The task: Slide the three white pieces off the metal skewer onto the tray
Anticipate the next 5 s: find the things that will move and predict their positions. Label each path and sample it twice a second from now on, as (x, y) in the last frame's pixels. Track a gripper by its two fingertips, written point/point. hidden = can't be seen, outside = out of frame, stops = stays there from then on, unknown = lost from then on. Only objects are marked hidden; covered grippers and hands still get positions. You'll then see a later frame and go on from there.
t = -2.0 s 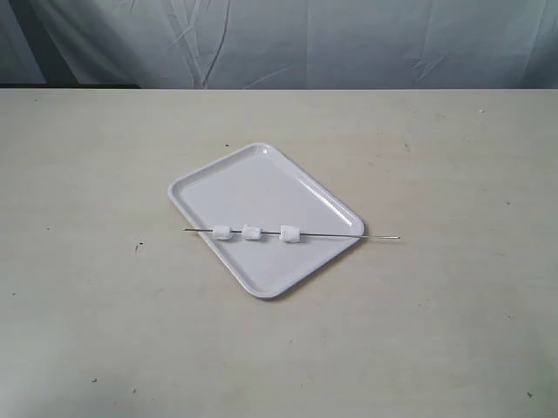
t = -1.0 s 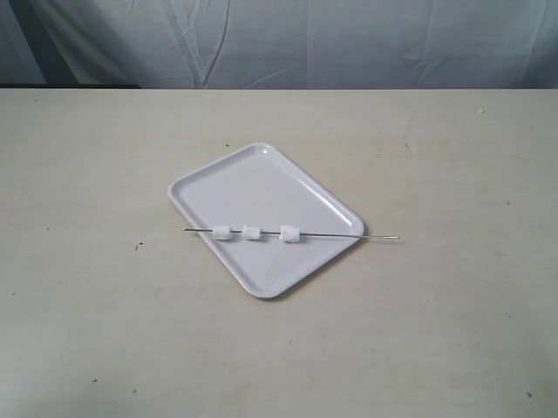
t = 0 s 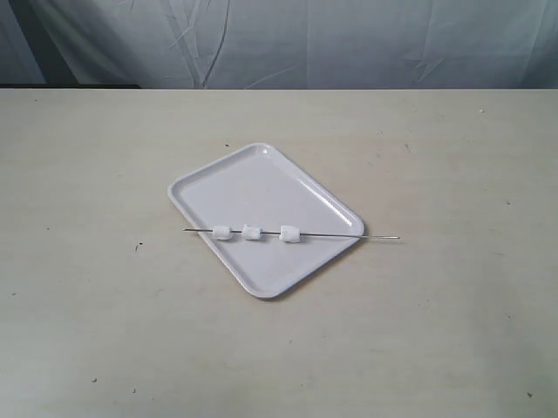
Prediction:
metal skewer: (292, 233) (292, 233) (292, 233) (292, 233) (292, 233) (292, 233) (292, 233) (292, 233) (292, 233) (292, 232) (304, 199)
white marshmallow piece: (222, 233) (222, 233) (222, 233) (222, 233) (222, 233) (222, 233) (222, 233) (222, 233) (222, 233) (222, 232) (240, 178)
white marshmallow piece: (252, 233) (252, 233) (252, 233) (252, 233) (252, 233) (252, 233) (252, 233) (252, 233) (252, 233) (252, 231) (266, 184)
white marshmallow piece: (290, 233) (290, 233) (290, 233) (290, 233) (290, 233) (290, 233) (290, 233) (290, 233) (290, 233) (290, 232) (299, 194)
robot's left gripper: outside outside outside outside outside (54, 230)/(57, 231) (110, 194)/(123, 207) (152, 202)/(163, 215) (161, 198)/(171, 210) (163, 193)/(173, 205) (170, 172)/(182, 179)
robot's right gripper: outside outside outside (531, 141)/(531, 141) (549, 118)/(549, 118) (426, 185)/(438, 176) (369, 202)/(379, 183) (340, 238)/(345, 219) (320, 233)/(324, 214) (323, 248)/(326, 227) (329, 231)/(329, 230)

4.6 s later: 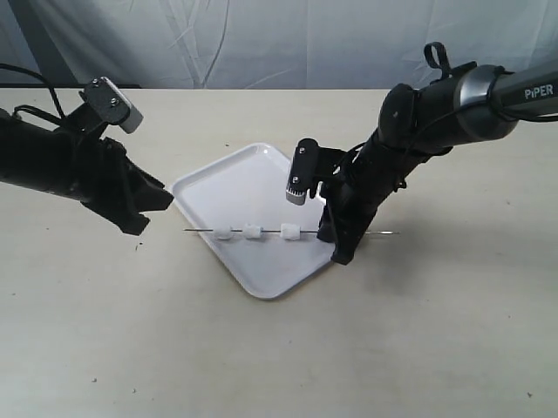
metal skewer: (292, 232) (307, 191) (323, 150) (325, 136) (318, 139) (306, 162) (295, 186) (284, 203) (274, 211) (268, 218) (265, 221)
white marshmallow piece: (222, 232) (244, 165) (267, 97) (277, 68) (280, 64) (273, 86) (266, 108) (258, 124) (246, 131) (238, 138) (234, 140)
white marshmallow piece: (252, 231) (269, 172) (286, 114) (293, 90) (293, 89) (284, 111) (276, 133) (266, 149) (255, 157) (247, 162) (243, 165)
white marshmallow piece: (290, 232) (301, 185) (312, 139) (315, 122) (311, 126) (300, 148) (289, 169) (278, 185) (267, 191) (259, 197) (257, 200)
robot's left gripper: (162, 192)/(172, 204) (172, 162)/(186, 167) (204, 144)/(213, 135) (198, 219)/(198, 219) (206, 199)/(207, 198) (212, 136)/(217, 125) (216, 140)/(221, 123) (221, 151)/(228, 136) (230, 143)/(237, 127) stops
robot's right gripper: (323, 244)/(325, 233) (330, 229)/(330, 228) (327, 178)/(328, 177) (353, 186)/(355, 186) (321, 166)/(323, 166) (289, 165)/(291, 165) (289, 222)/(290, 222) (284, 230)/(286, 230) (270, 237)/(272, 237) (267, 239)/(268, 239) (265, 241)/(266, 241)

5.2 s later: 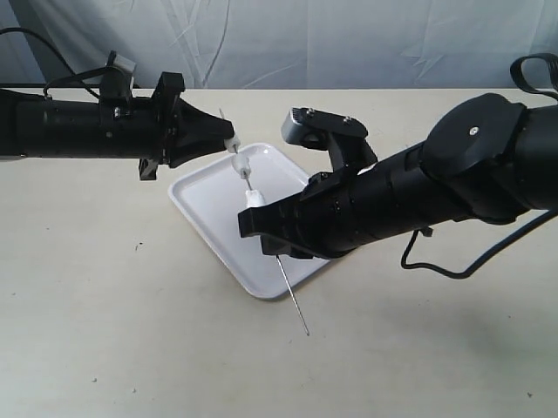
metal skewer: (264, 222) (265, 218) (264, 222) (272, 223) (288, 214) (276, 183) (270, 183) (269, 179) (267, 183) (264, 183) (261, 183)
white marshmallow piece: (232, 141) (234, 141) (227, 131) (225, 149) (240, 193) stops
white marshmallow piece: (242, 166) (243, 162) (240, 167) (247, 169) (268, 162) (263, 131) (257, 132) (256, 130) (255, 132) (251, 134) (246, 135)
white marshmallow piece: (255, 200) (257, 196) (255, 203) (264, 206) (281, 198) (272, 166) (267, 166) (265, 163) (263, 166) (259, 166) (255, 166)
robot's left gripper: (229, 143)/(236, 129) (231, 140)/(236, 130) (230, 131)/(233, 125) (203, 112)/(207, 107) (224, 145)/(239, 125) (239, 147)/(252, 129) (248, 134)/(260, 115) (245, 135)/(258, 116) (246, 133)/(256, 118) (242, 138)/(255, 121) (244, 136)/(254, 123)
robot's right gripper: (263, 243)/(265, 243) (264, 239)/(266, 239) (262, 249)/(264, 249) (272, 269)/(274, 269) (290, 238)/(291, 238) (277, 209)/(278, 209) (270, 208)/(271, 208) (268, 205)/(270, 205) (266, 208)/(267, 208) (262, 209)/(263, 209) (257, 207)/(258, 207)

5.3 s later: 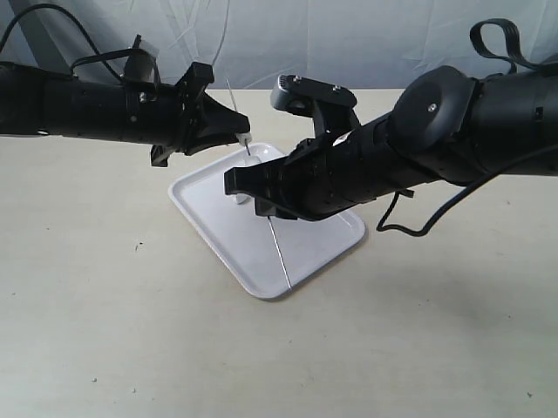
metal skewer: (259, 183) (258, 221) (319, 253) (289, 180) (280, 151) (273, 152) (259, 163) (256, 164) (258, 179) (276, 242) (308, 264)
white marshmallow piece: (243, 136) (220, 130) (222, 157) (214, 212) stops
white marshmallow piece: (253, 165) (248, 201) (303, 232) (284, 164) (276, 136) (271, 137) hidden hidden (249, 146) (231, 138) (231, 157)
robot's left gripper: (245, 134)/(252, 124) (219, 124)/(227, 116) (223, 152)/(233, 145) (236, 169)/(251, 155) (253, 148)/(265, 132) (257, 157)/(270, 142) (257, 156)/(270, 142) (257, 156)/(268, 144) (250, 148)/(261, 136) (229, 137)/(241, 126) (225, 151)/(238, 142)
robot's right gripper: (256, 208)/(257, 208) (255, 248)/(256, 247) (319, 275)/(320, 274) (290, 207)/(292, 206) (279, 181)/(280, 181) (269, 179)/(271, 180) (255, 188)/(257, 188) (254, 189)/(255, 189) (254, 206)/(255, 206) (263, 263)/(264, 263) (342, 280)/(344, 280)

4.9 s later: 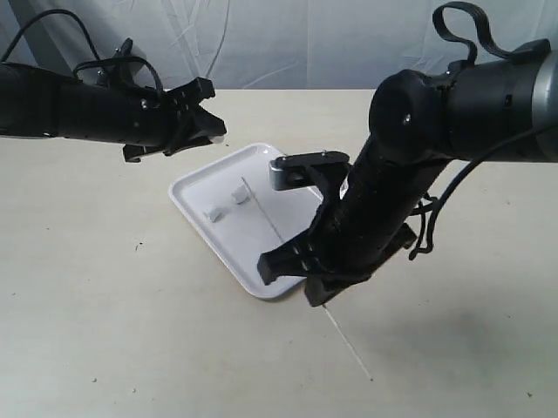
metal skewer: (307, 279) (310, 203) (318, 199) (325, 211) stops
white marshmallow piece: (217, 137) (289, 239) (280, 237) stops
robot's left gripper: (214, 136)/(227, 126) (225, 187)/(241, 179) (218, 204)/(225, 202) (207, 194)/(211, 194) (162, 148)/(162, 148) (86, 111)/(87, 111) (33, 142)/(34, 143) (5, 167)/(5, 167) outside outside outside
robot's right gripper: (308, 300)/(309, 300) (316, 230)/(317, 230) (330, 221)/(331, 220) (317, 223)/(325, 216) (330, 159)/(336, 154) (443, 127)/(443, 127) outside outside outside outside outside

